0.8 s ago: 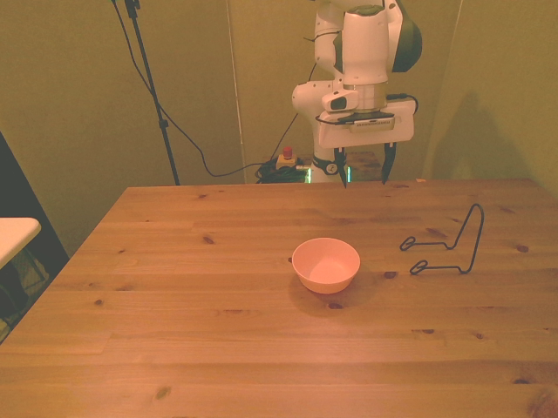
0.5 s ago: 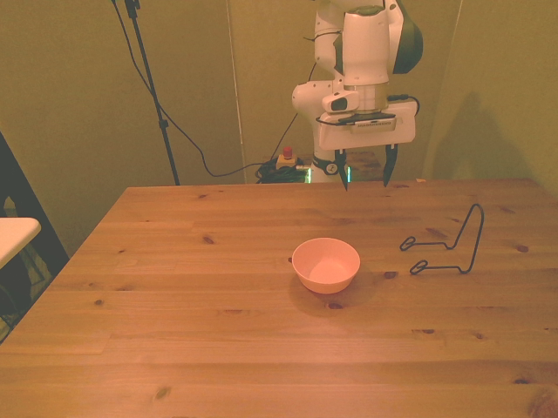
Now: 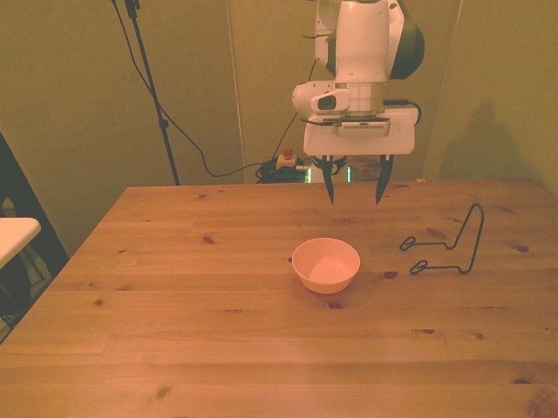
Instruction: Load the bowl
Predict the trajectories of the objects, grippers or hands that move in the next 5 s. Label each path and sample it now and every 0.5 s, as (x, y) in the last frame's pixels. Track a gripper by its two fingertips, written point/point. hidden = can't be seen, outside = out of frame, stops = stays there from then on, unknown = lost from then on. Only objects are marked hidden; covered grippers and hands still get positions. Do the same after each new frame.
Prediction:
pink plastic bowl: (326, 266) (326, 266) (326, 266) (326, 266) (326, 266) (327, 266) (382, 215) (425, 194) (446, 208) (449, 219) (451, 228)
robot gripper: (332, 205)/(377, 205) (332, 243)/(377, 246) (334, 264)/(375, 268) (339, 273)/(370, 277) (347, 273)/(365, 277) (355, 270)/(361, 275) (408, 204)/(415, 211) (447, 177)/(455, 181) (464, 188)/(474, 189) (465, 199)/(475, 199) (465, 209)/(476, 208)

